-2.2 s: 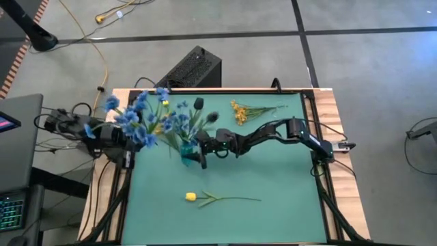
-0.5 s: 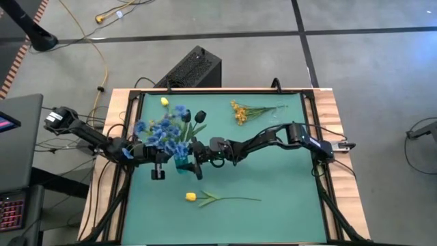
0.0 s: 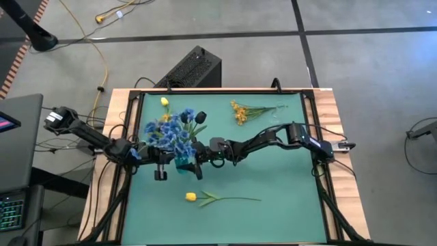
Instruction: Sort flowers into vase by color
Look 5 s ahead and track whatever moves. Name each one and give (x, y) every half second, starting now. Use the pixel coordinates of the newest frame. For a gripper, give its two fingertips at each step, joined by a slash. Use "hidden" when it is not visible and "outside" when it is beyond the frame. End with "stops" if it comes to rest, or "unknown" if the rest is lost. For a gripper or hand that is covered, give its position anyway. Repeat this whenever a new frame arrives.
large blue flower bunch: (169, 140) (174, 140) (178, 137) (175, 138) (172, 138) (166, 141) (165, 141) (161, 147) (160, 148) (161, 157) (162, 169)
teal glass vase with flowers: (182, 161) (182, 163) (182, 160) (182, 159) (179, 158) (178, 157) (178, 156) (178, 156) (178, 155) (178, 163) (179, 172)
robot's left gripper: (182, 150)/(182, 150) (183, 149)/(183, 149) (185, 150)/(186, 150) (185, 150)/(185, 150) (183, 151)/(183, 151) (178, 153)/(178, 153) (178, 154)/(178, 154) (178, 153)/(179, 156) (173, 150)/(174, 160) (169, 157)/(168, 167) (166, 154)/(167, 163)
robot's right gripper: (176, 168)/(175, 156) (176, 170)/(175, 159) (176, 167)/(175, 156) (176, 166)/(175, 154) (173, 165)/(173, 153) (172, 165)/(171, 152) (171, 164)/(171, 152) (171, 164)/(171, 152) (171, 162)/(171, 150) (171, 168)/(170, 155) (172, 182)/(171, 169)

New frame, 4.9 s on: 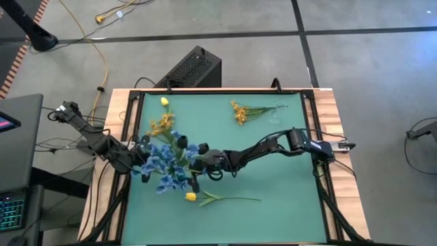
large blue flower bunch: (162, 167) (163, 176) (162, 197) (155, 186) (152, 181) stops
teal glass vase with flowers: (179, 170) (180, 180) (177, 192) (171, 182) (168, 177) stops
robot's left gripper: (167, 155)/(167, 164) (166, 145)/(168, 154) (170, 139)/(172, 148) (166, 127)/(171, 135) (167, 128)/(171, 136) (167, 129)/(171, 137) (168, 130)/(171, 138) stops
robot's right gripper: (172, 181)/(170, 168) (173, 191)/(171, 177) (167, 205)/(166, 191) (161, 196)/(160, 183) (161, 189)/(161, 177) (162, 189)/(162, 176) (163, 190)/(162, 174) (164, 190)/(163, 172) (168, 190)/(166, 172) (181, 187)/(179, 169) (202, 177)/(199, 159)

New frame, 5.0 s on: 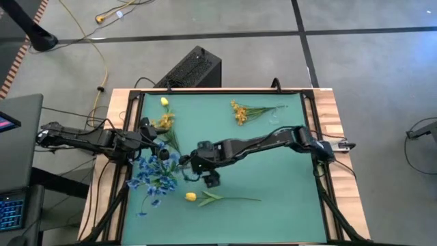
orange-yellow flower bunch: (251, 112) (251, 112) (251, 112) (251, 112) (251, 112) (251, 112) (251, 112) (250, 113) (240, 109) (236, 97) (262, 86)
robot's left gripper: (168, 132)/(171, 140) (168, 130)/(171, 138) (170, 124)/(174, 131) (174, 123)/(179, 130) (179, 129)/(182, 136) (179, 131)/(182, 138) (180, 131)/(182, 139) (178, 128)/(180, 137) (178, 130)/(180, 139) (179, 130)/(181, 139) (176, 127)/(178, 136)
robot's right gripper: (202, 177)/(199, 159) (234, 162)/(236, 146) (239, 168)/(237, 152) (234, 159)/(233, 143) (240, 133)/(243, 118) (249, 116)/(251, 103) (255, 116)/(257, 106) (254, 116)/(255, 108) (245, 113)/(246, 112) (230, 98)/(230, 97) (275, 79)/(276, 78)

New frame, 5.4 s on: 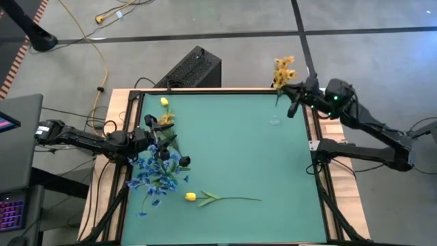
orange-yellow flower bunch: (283, 78) (284, 81) (285, 84) (284, 89) (280, 93) stops
robot's left gripper: (174, 125)/(176, 134) (174, 125)/(177, 135) (174, 125)/(177, 135) (174, 126)/(177, 135) (174, 126)/(177, 135) (174, 126)/(177, 135) (174, 126)/(177, 136) (178, 137)/(177, 147) (181, 140)/(179, 150) stops
robot's right gripper: (278, 86)/(279, 86) (283, 87)/(283, 87) (281, 92)/(282, 91) (281, 96)/(288, 91) (281, 106)/(290, 98) (263, 128)/(268, 117) (247, 170)/(250, 158) (232, 207)/(232, 193) (229, 211)/(230, 198) (223, 205)/(226, 192) (227, 205)/(228, 198)

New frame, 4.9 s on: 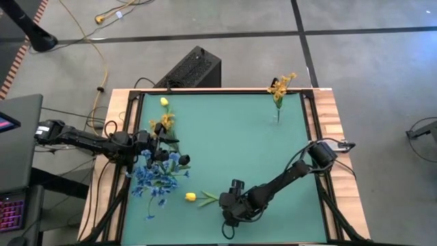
yellow tulip: (216, 198) (222, 191) (234, 173) (249, 147) (272, 113) (290, 90) (309, 79) (317, 80) (318, 81) (320, 76) (316, 73)
robot's left gripper: (179, 141)/(177, 151) (179, 143)/(177, 153) (179, 144)/(177, 154) (179, 144)/(177, 154) (179, 144)/(177, 153) (180, 139)/(179, 149) (180, 135)/(180, 145) (174, 129)/(175, 139) (173, 128)/(175, 138) (169, 125)/(171, 135) (174, 127)/(176, 137)
robot's right gripper: (226, 207)/(228, 196) (229, 202)/(229, 201) (241, 179)/(241, 179) (254, 154)/(254, 154) (275, 124)/(275, 124) (289, 106)/(289, 106) (310, 92)/(310, 92) (314, 95)/(314, 95) (315, 97)/(315, 97) (315, 91)/(315, 91) (303, 86)/(303, 86)

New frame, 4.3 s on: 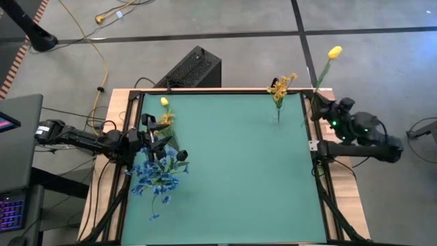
yellow tulip: (322, 77) (317, 74) (312, 70) (298, 69) (289, 72) (285, 77) (282, 90) (281, 95) stops
robot's left gripper: (169, 125)/(171, 136) (173, 126)/(175, 137) (175, 128)/(178, 139) (177, 129)/(179, 140) (179, 130)/(181, 141) stops
robot's right gripper: (314, 93)/(314, 93) (307, 88)/(307, 88) (301, 81)/(301, 81) (292, 79)/(292, 79) (285, 83)/(285, 83) (283, 86)/(284, 85) (282, 86)/(288, 83) (283, 89)/(292, 84) (282, 88)/(292, 82) (278, 95)/(286, 87) (244, 121)/(250, 113)

